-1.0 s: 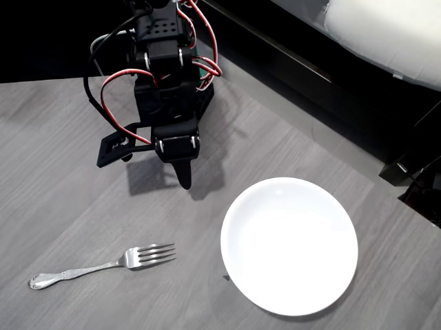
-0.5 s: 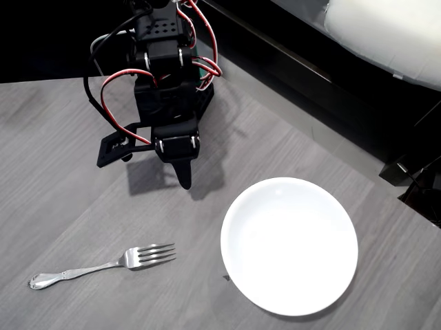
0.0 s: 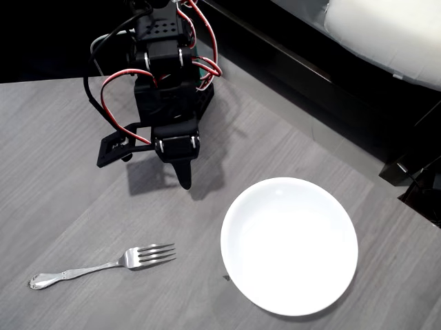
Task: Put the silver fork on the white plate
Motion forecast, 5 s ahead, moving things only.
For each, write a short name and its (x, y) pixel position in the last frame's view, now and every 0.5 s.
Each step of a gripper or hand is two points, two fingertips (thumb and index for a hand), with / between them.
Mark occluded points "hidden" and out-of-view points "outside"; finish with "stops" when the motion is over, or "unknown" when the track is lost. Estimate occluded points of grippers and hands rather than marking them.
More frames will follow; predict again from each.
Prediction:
gripper: (186, 186)/(186, 186) (186, 186)/(186, 186) (179, 186)/(179, 186) (134, 186)/(134, 186) (125, 237)/(127, 253) (127, 248)/(131, 273) (130, 249)/(134, 273) (135, 249)/(139, 273) (134, 250)/(135, 259) (136, 250)/(137, 256) (131, 253)/(140, 293)

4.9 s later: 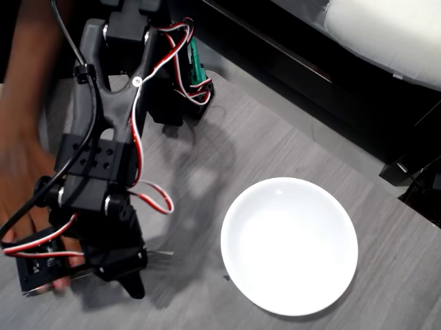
silver fork: (100, 271) (107, 279) (108, 283) (108, 283) (110, 286) (113, 288) (117, 288) (167, 277) (245, 266) (260, 272) (260, 271)
human hand: (78, 263)/(61, 289) (66, 230)/(27, 287) outside outside outside outside outside (25, 122)/(6, 139) (23, 119)/(4, 134) (20, 116)/(2, 130) outside
gripper: (129, 253)/(137, 292) (135, 254)/(145, 292) (134, 268)/(143, 304) (132, 269)/(139, 304) (133, 269)/(138, 296) (139, 270)/(143, 285) (142, 270)/(145, 282) (176, 260)/(181, 272) (270, 225)/(279, 235) (281, 243)/(299, 262) (257, 223)/(287, 261)

